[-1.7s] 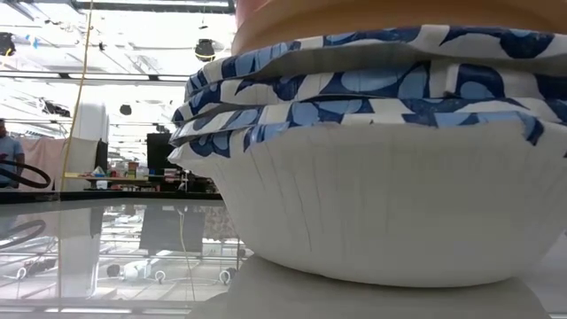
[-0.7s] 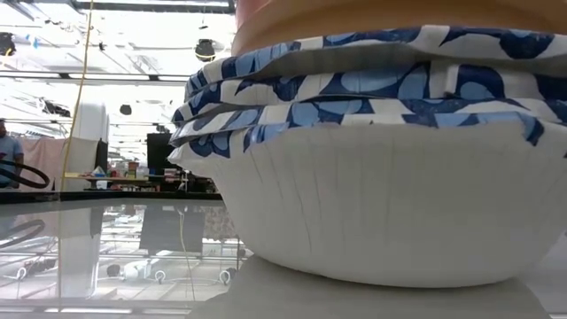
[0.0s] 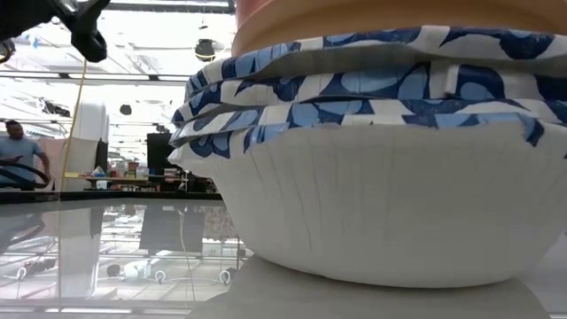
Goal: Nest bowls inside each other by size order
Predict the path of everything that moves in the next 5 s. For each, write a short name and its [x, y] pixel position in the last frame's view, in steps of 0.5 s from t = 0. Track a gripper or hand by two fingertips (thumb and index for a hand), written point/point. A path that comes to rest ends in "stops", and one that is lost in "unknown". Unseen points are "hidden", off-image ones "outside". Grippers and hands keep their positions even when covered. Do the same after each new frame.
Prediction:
robot's left gripper: outside [131, 29]/outside [133, 45]/[113, 11] [136, 75]/[121, 46] [119, 74]/[89, 43] [122, 76]/[95, 46] stops
robot's right gripper: outside [486, 21]/[469, 37] [475, 59]/[458, 70] [451, 72]/[439, 81] [449, 78]/[437, 86] stops

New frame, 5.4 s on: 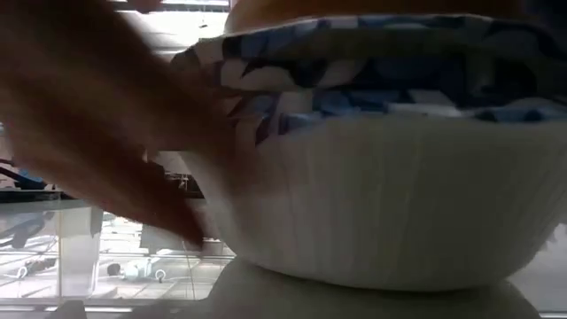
stack of nested bowls: [376, 145] [329, 140] [315, 141] [305, 142] stops
human hand: [245, 184]/[198, 243] [230, 145]/[177, 266] outside outside outside outside outside outside outside outside outside
robot's left gripper: [122, 75]/[95, 45] [122, 75]/[95, 45] [122, 75]/[95, 45] [122, 75]/[95, 45] [112, 68]/[73, 42] [97, 58]/[46, 48] stops

